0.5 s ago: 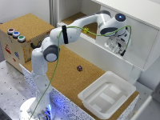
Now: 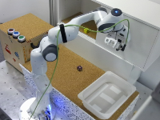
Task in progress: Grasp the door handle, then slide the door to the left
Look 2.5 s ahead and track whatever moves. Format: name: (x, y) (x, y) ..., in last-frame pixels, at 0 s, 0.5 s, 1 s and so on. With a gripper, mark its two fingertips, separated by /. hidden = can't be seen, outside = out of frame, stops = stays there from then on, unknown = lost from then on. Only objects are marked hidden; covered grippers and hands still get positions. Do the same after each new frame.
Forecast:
gripper: (122, 42)/(113, 38) (123, 42)/(114, 38) (124, 42)/(115, 38) (125, 42)/(116, 38) (122, 41)/(118, 38) (121, 40)/(118, 39)

